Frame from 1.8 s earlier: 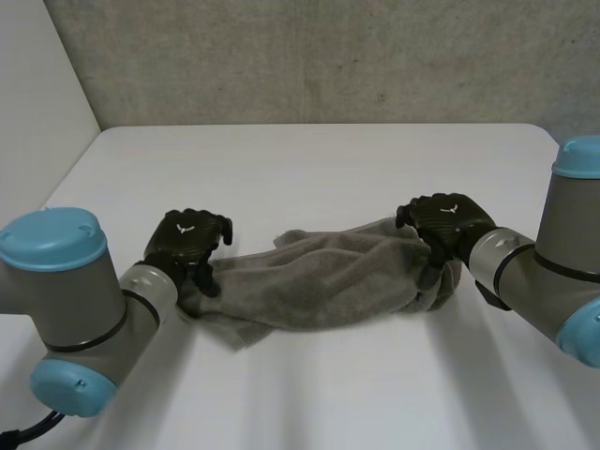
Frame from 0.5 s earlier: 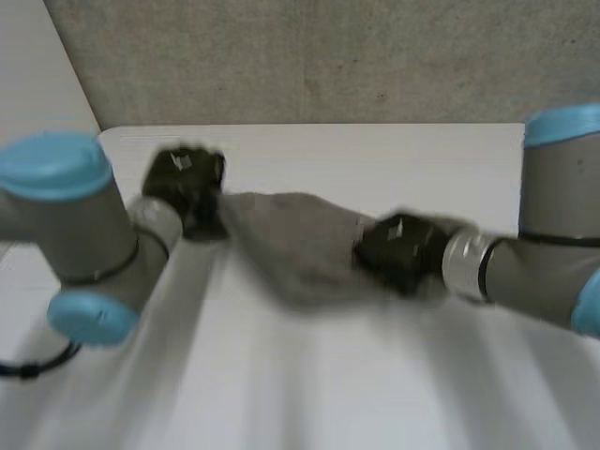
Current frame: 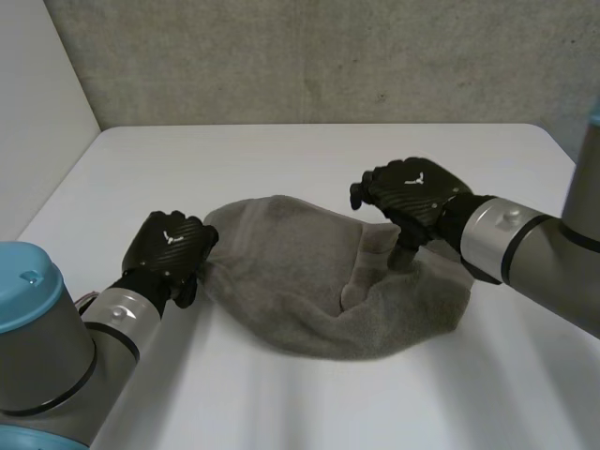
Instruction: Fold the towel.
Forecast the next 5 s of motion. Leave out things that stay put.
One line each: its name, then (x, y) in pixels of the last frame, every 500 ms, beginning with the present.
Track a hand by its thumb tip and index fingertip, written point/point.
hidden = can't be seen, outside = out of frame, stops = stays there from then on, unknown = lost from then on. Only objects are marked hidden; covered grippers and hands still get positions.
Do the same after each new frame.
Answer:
gray towel: (334, 279) (331, 278) (325, 273) (319, 268) (315, 193) (314, 116) (318, 179) (326, 225) (328, 242) (327, 242) (326, 233)
left robot hand: (190, 292)/(212, 247) (182, 286)/(200, 246) (168, 276)/(186, 239) (154, 266)/(173, 232) (145, 260)/(165, 228) outside (168, 171)/(181, 133) (163, 269)/(194, 203) (163, 284)/(196, 199) (159, 281)/(186, 210) (140, 261)/(163, 209)
right robot hand: (395, 266)/(355, 207) (409, 268)/(373, 233) (439, 261)/(401, 227) (469, 254)/(428, 222) (487, 249)/(444, 219) outside (456, 182)/(427, 143) (479, 256)/(439, 202) (459, 318)/(414, 265) (446, 330)/(409, 291) (481, 286)/(452, 253)

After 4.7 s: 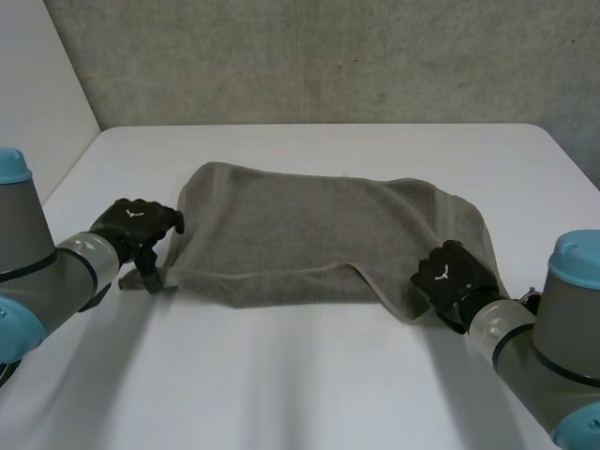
gray towel: (327, 242) (325, 228) (324, 214) (322, 176) (319, 132) (321, 166) (323, 220) (325, 262) (325, 262) (332, 263) (356, 265)
left robot hand: (156, 289)/(180, 232) (129, 242)/(151, 194) (103, 195)/(122, 156) (101, 133)/(115, 100) (106, 68)/(114, 40) (125, 112)/(135, 81) (148, 183)/(162, 147) (163, 239)/(180, 191) (153, 243)/(169, 161) (170, 268)/(187, 176) (171, 271)/(190, 179)
right robot hand: (450, 324)/(419, 290) (502, 261)/(474, 228) (555, 197)/(530, 167) (562, 143)/(540, 110) (558, 91)/(538, 53) (538, 129)/(518, 89) (515, 189)/(493, 147) (499, 235)/(474, 186) (505, 242)/(477, 176) (515, 299)/(489, 254) (529, 268)/(508, 232)

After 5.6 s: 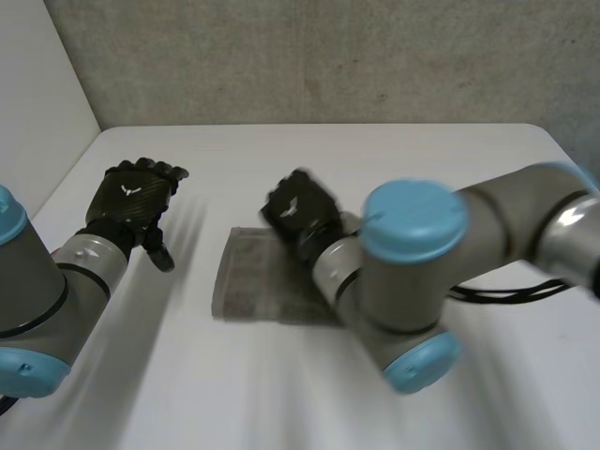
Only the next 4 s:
gray towel: (330, 272) (324, 274) (324, 274) (324, 274) (324, 274) (324, 274) (344, 279) (313, 279) (311, 279)
left robot hand: (168, 268)/(186, 174) (182, 269)/(203, 175) (229, 274)/(258, 183) (296, 281)/(328, 202) (245, 266)/(251, 196) (231, 267)/(241, 209) (219, 281)/(231, 197) (167, 225)/(156, 135) (237, 231)/(244, 139)
right robot hand: (292, 253)/(266, 219) (331, 297)/(286, 236) (423, 321)/(379, 247) (421, 333)/(378, 256) (416, 336)/(375, 260) (418, 326)/(381, 268) (443, 292)/(419, 251) (254, 322)/(224, 293) (370, 268)/(339, 185)

